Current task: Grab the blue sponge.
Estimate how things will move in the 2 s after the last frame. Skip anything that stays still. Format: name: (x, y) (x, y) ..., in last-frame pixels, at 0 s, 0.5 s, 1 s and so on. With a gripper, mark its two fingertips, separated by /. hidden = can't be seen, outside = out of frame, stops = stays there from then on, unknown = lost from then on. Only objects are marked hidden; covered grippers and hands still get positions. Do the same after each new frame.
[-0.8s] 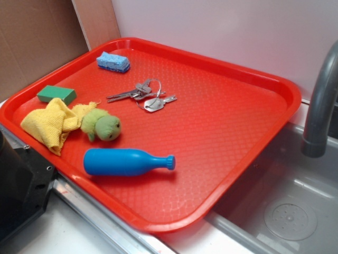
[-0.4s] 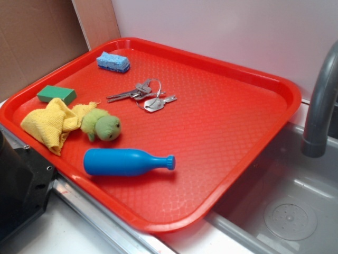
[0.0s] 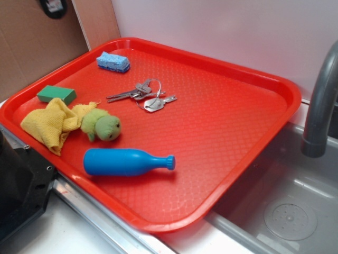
blue sponge: (113, 62) (113, 62) (113, 62) (109, 64) (91, 59)
robot's right gripper: (43, 4)/(57, 17) (76, 25)/(73, 42) (102, 35)/(101, 54) (112, 57)/(110, 76) (90, 64)/(91, 78)

